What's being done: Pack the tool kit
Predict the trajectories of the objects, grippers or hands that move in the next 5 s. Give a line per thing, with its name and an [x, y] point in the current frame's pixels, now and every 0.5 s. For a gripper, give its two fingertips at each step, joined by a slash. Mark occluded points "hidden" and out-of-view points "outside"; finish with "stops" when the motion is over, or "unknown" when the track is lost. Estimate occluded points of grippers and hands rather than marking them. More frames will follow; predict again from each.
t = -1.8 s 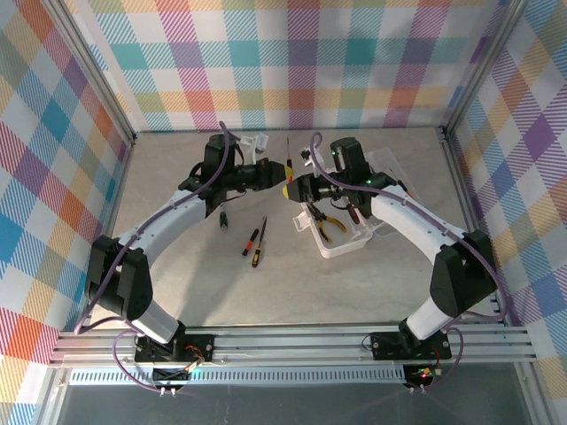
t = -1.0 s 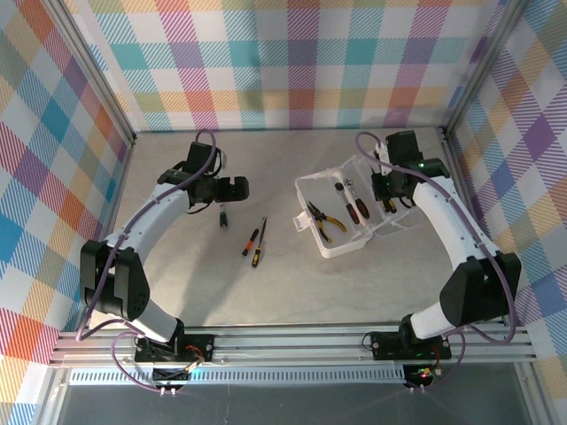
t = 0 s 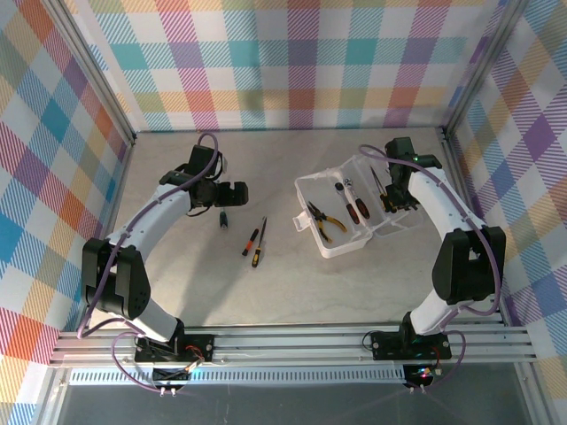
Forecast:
green-handled ratchet: [221, 210] [221, 210] [220, 210] [220, 210] [222, 214] [235, 216] [255, 207] [269, 201] [298, 197] [331, 194] [356, 195]
robot's left gripper: [210, 198]/[241, 196] [203, 206]/[233, 204] [210, 200]/[231, 197] [214, 196]/[224, 194] [217, 196]/[223, 195] [230, 195]/[236, 194] [259, 182]/[263, 180] [268, 176]/[272, 174] [269, 175]/[273, 173] [247, 183]/[271, 177] [236, 191]/[261, 184]
robot's right gripper: [406, 202]/[416, 199] [383, 195]/[416, 184] [351, 204]/[381, 188] [348, 206]/[378, 190] [346, 207]/[376, 191] [338, 206]/[368, 190] [295, 200]/[319, 190] [268, 213]/[284, 208] [271, 209]/[273, 209] [312, 203]/[314, 202] [365, 208]/[368, 207]

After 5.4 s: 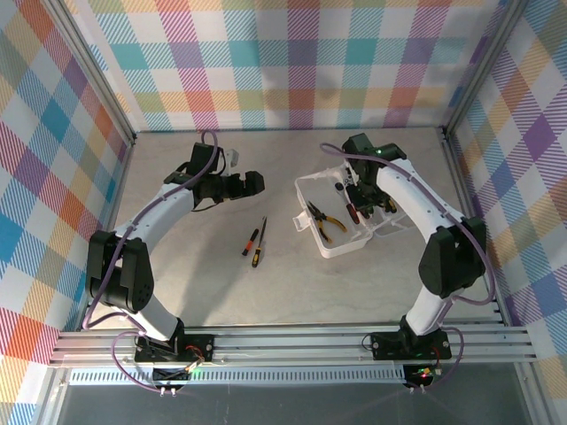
yellow and black handled file: [260, 243] [260, 243] [260, 243] [260, 243] [260, 243] [260, 243] [260, 243] [260, 243] [261, 244] [265, 239] [284, 200]
orange and black screwdriver: [253, 236] [253, 236] [253, 236] [253, 236] [253, 236] [253, 236] [254, 236] [255, 234] [257, 233] [257, 229] [253, 222]
robot's left gripper: [236, 192]/[261, 186] [237, 194]/[261, 187] [237, 194]/[261, 187] [237, 193]/[261, 187] [225, 206]/[253, 202] [238, 234]/[259, 234] [252, 240]/[266, 242] [257, 247]/[266, 248] [258, 247]/[260, 247] [264, 247]/[264, 247] [278, 212]/[278, 212]
robot's right gripper: [366, 204]/[368, 203] [366, 204]/[369, 203] [366, 205]/[370, 204] [362, 206]/[373, 202] [331, 197]/[362, 188] [325, 200]/[356, 192] [324, 201]/[354, 193] [323, 203]/[353, 194] [323, 203]/[353, 195] [324, 204]/[353, 196] [317, 203]/[345, 195]

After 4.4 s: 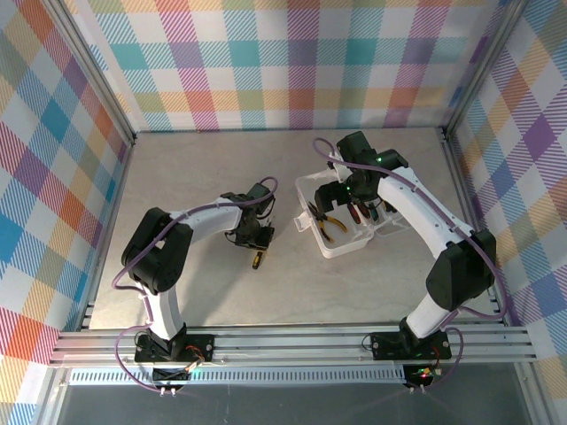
yellow and black handled file: [262, 244] [281, 206] [296, 175] [298, 171] [316, 172] [378, 173] [378, 184] [378, 187] stops
orange and black screwdriver: [258, 230] [254, 223] [251, 218] stops
robot's left gripper: [262, 247]/[262, 247] [275, 218]/[275, 218] [300, 177]/[300, 177] [301, 177]/[301, 177] [293, 182]/[302, 179] [221, 186]/[251, 188] [218, 197]/[248, 200] [218, 199]/[248, 202] [216, 201]/[245, 206] [231, 203]/[253, 213] [242, 215]/[259, 228]
robot's right gripper: [324, 205]/[353, 196] [321, 203]/[350, 194] [301, 199]/[320, 196] [294, 195]/[310, 192] [305, 190]/[305, 190] [376, 185]/[377, 185] [382, 193]/[384, 193] [377, 199]/[385, 197] [376, 198]/[391, 195] [365, 196]/[397, 189] [364, 196]/[396, 190]

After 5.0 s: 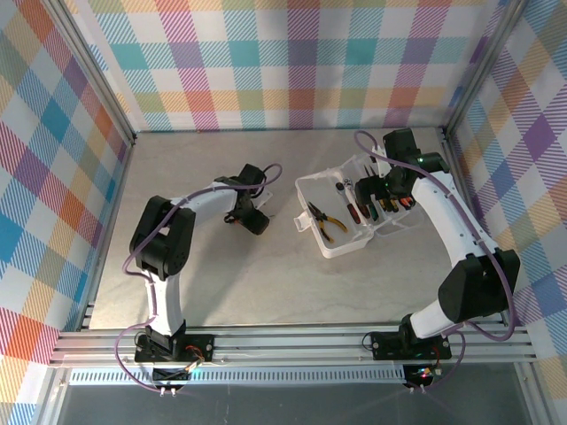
orange and black screwdriver: [251, 218] [253, 222] [253, 223] [261, 203] [291, 178] [303, 175] [333, 178] [366, 182] [400, 187] [421, 208] [437, 222]
robot's left gripper: [242, 215]/[259, 227] [248, 216]/[258, 224] [255, 221]/[256, 222] [263, 186]/[264, 186] [292, 172]/[292, 172] [292, 173]/[294, 172] [229, 189]/[255, 184] [230, 197]/[256, 192] [233, 199]/[258, 194] stops
robot's right gripper: [364, 196]/[396, 190] [363, 196]/[396, 189] [364, 196]/[396, 190] [333, 205]/[357, 199] [291, 198]/[309, 192] [294, 195]/[295, 194] [395, 178]/[398, 178] [412, 192]/[415, 191] [410, 192]/[419, 189] [406, 182]/[419, 179] [423, 179]/[447, 183]

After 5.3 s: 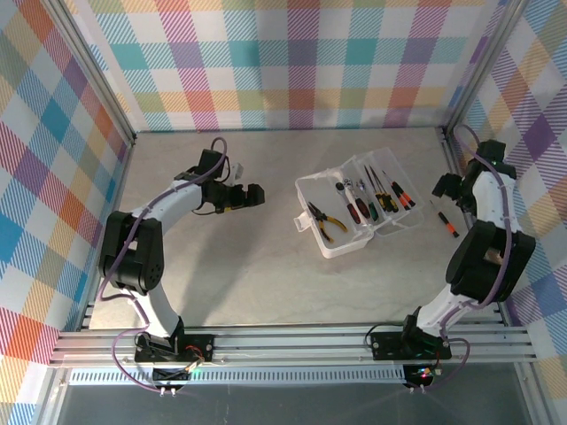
orange and black screwdriver: [445, 220] [439, 222] [437, 222] [439, 221] [439, 218] [441, 174] [407, 172] [402, 183] [403, 187] stops
robot's left gripper: [237, 206]/[261, 201] [241, 211]/[265, 205] [244, 212]/[266, 206] [243, 213]/[265, 206] [242, 212]/[264, 206] [228, 215]/[255, 213] [231, 213]/[260, 214] [230, 213]/[259, 213] [234, 210]/[262, 211] stops
robot's right gripper: [440, 195]/[467, 208] [432, 206]/[451, 219] [428, 212]/[445, 222] [432, 220]/[443, 225] [437, 222]/[438, 222] [444, 180]/[445, 180] [404, 172]/[404, 172] [403, 183]/[404, 183] [401, 180]/[402, 180] [394, 186]/[398, 185] [391, 183]/[406, 177]

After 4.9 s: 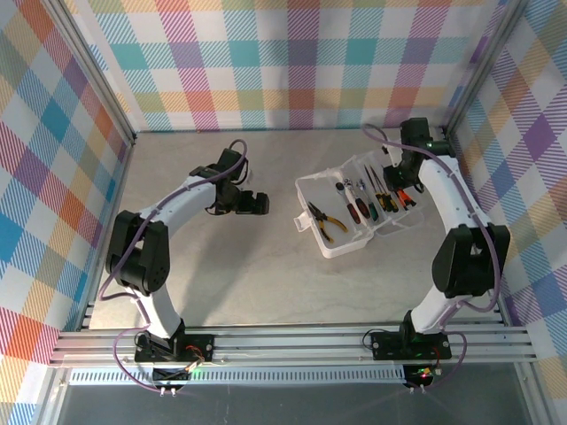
orange and black screwdriver: [396, 192] [396, 192] [396, 192] [396, 191] [397, 188] [397, 185] [397, 185] [397, 185] [394, 186] [384, 192] [370, 200]
green-handled ratchet: [368, 200] [368, 200] [368, 200] [369, 200] [370, 197] [370, 196] [370, 196] [370, 196] [367, 197] [359, 201] [349, 207]
yellow and black handled file: [377, 189] [377, 189] [377, 189] [377, 188] [377, 185] [377, 183] [377, 183] [377, 183] [373, 184] [363, 190] [350, 198]
orange and black screwdriver: [400, 189] [400, 189] [400, 189] [400, 188] [400, 184] [400, 182] [400, 182] [400, 182] [397, 184] [387, 190] [373, 197]
red and black handled ratchet: [348, 204] [348, 204] [348, 204] [350, 203] [351, 202] [352, 201] [352, 201] [352, 201] [349, 202] [343, 206] [337, 210]
red and black handled ratchet: [357, 199] [357, 199] [357, 199] [358, 198] [359, 197] [360, 196] [360, 196] [360, 196] [357, 197] [350, 201] [343, 206]
yellow and black handled file: [384, 189] [384, 189] [384, 189] [384, 188] [384, 185] [384, 183] [384, 183] [384, 183] [380, 184] [371, 190] [358, 198]
orange and black screwdriver: [397, 186] [397, 186] [397, 186] [397, 184] [396, 181] [396, 179] [396, 179] [396, 179] [393, 180] [383, 186] [370, 194]
robot's left gripper: [235, 210]/[263, 211] [230, 213]/[259, 213] [228, 216]/[258, 215] [230, 220]/[259, 219] [232, 218]/[261, 216] [235, 216]/[263, 215] [236, 216]/[265, 215] [238, 212]/[267, 211] [242, 214]/[270, 213] [269, 210]/[295, 208] [271, 209]/[297, 207]
robot's right gripper: [391, 183]/[402, 179] [398, 187]/[430, 191] [415, 205]/[435, 225] [416, 230]/[425, 244] [415, 223]/[423, 235] [418, 214]/[424, 225] [418, 209]/[423, 218] [418, 210]/[421, 216] [417, 213]/[418, 214] [423, 210]/[425, 211] [410, 214]/[412, 215]

